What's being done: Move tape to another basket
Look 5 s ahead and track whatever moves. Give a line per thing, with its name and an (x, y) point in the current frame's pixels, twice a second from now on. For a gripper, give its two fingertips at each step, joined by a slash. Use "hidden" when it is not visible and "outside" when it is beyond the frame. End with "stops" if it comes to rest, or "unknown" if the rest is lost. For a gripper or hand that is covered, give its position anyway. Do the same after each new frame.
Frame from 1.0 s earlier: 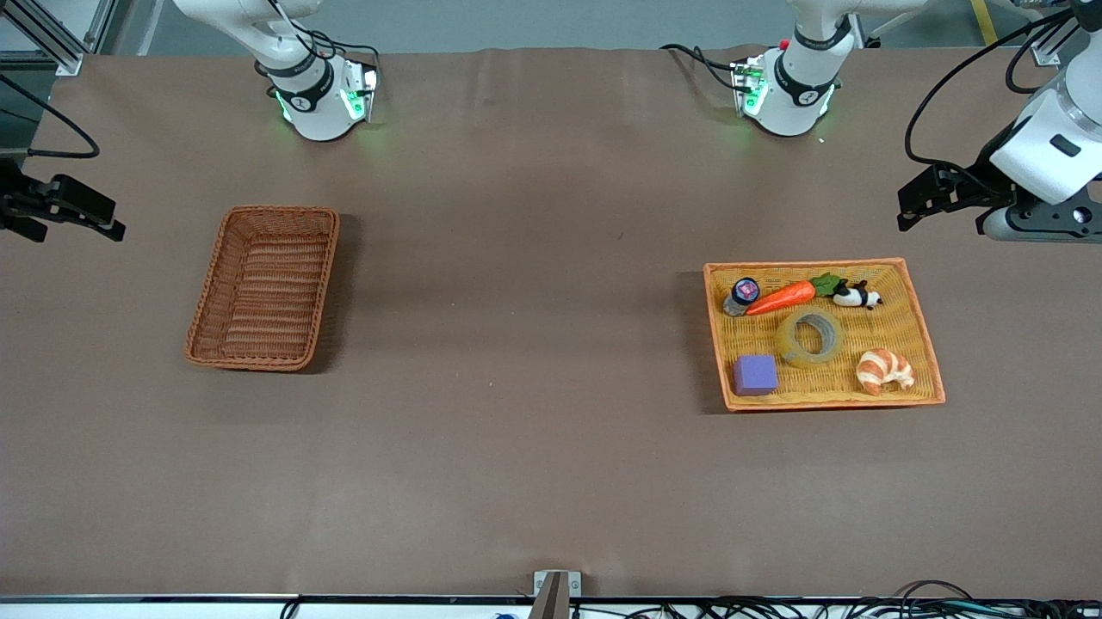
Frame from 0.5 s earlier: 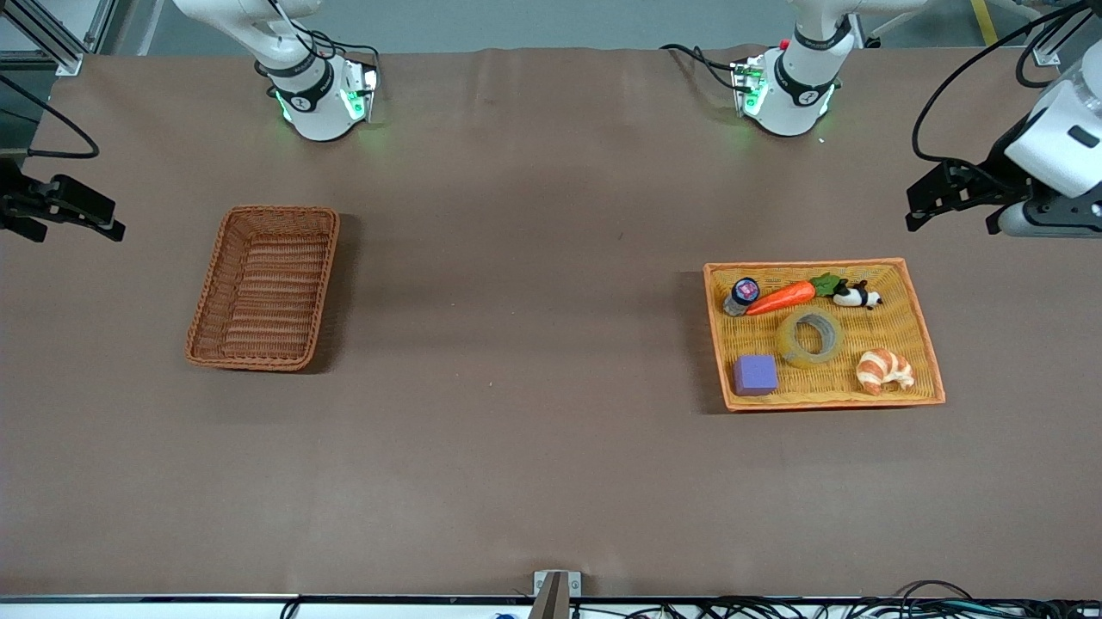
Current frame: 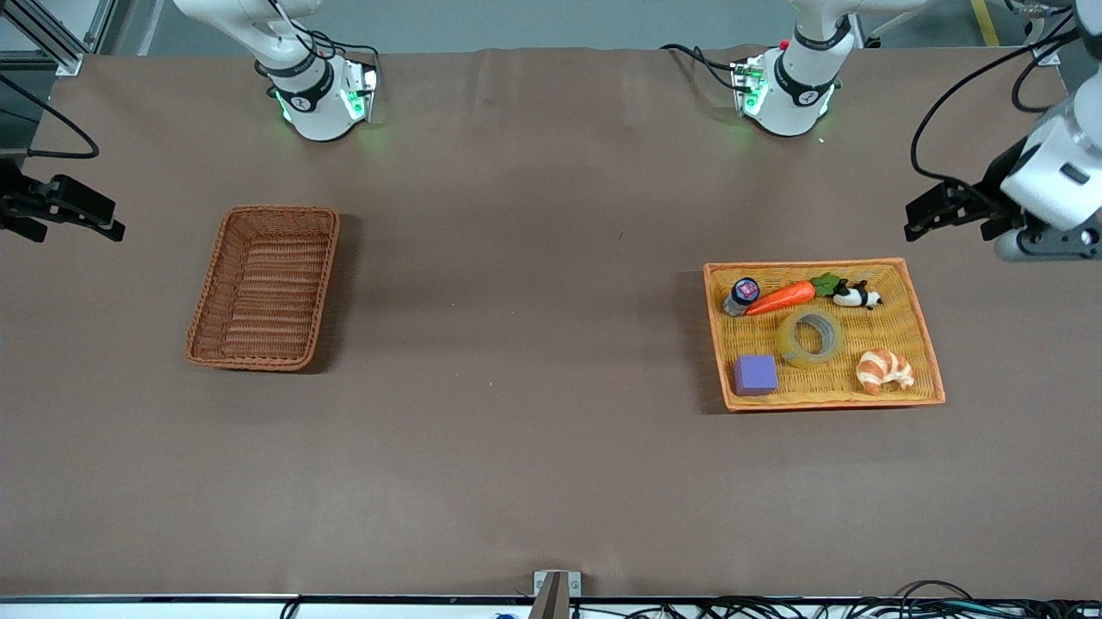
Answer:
yellowish tape roll: (809, 337) (809, 337) (809, 337) (809, 337) (809, 337) (811, 339) (802, 342) (733, 323) (609, 309) (533, 303) (499, 303)
robot's left gripper: (909, 236)/(979, 235) (878, 276)/(929, 274) (854, 324)/(908, 321) (821, 332)/(869, 330) (809, 332)/(852, 331) (822, 340)/(838, 340) (838, 352)/(849, 352) (754, 327)/(766, 328) (621, 306)/(632, 307) (528, 289)/(538, 292) (508, 305)/(529, 308)

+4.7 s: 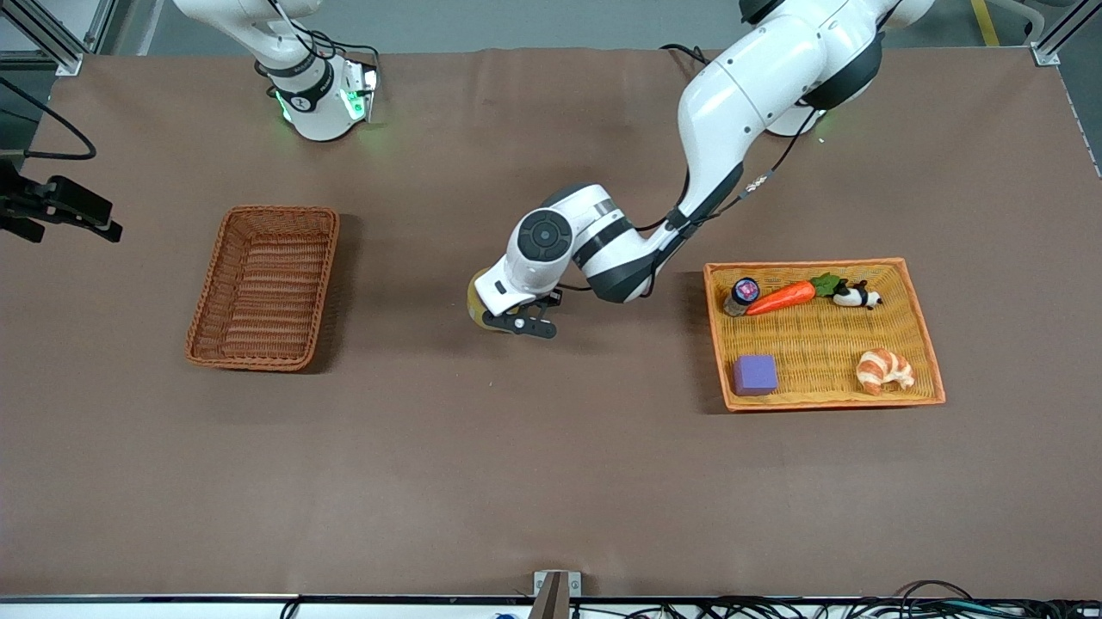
yellowish tape roll: (498, 301) (501, 305) (503, 308) (503, 308) (503, 308) (503, 308) (499, 309) (449, 315) (311, 294) (265, 287) (276, 287)
robot's left gripper: (512, 299)/(523, 301) (518, 318)/(554, 320) (628, 330)/(684, 331) (738, 320)/(800, 327) (875, 284)/(943, 286) (923, 242)/(994, 241) stops
robot's right gripper: (45, 235)/(116, 235) (99, 273)/(170, 270) (311, 310)/(372, 307) (431, 315)/(480, 306) (456, 317)/(500, 310) (458, 319)/(499, 311) (471, 320)/(486, 317) (427, 322)/(438, 321) (265, 302)/(278, 300) (234, 297)/(245, 294) (247, 296)/(258, 294)

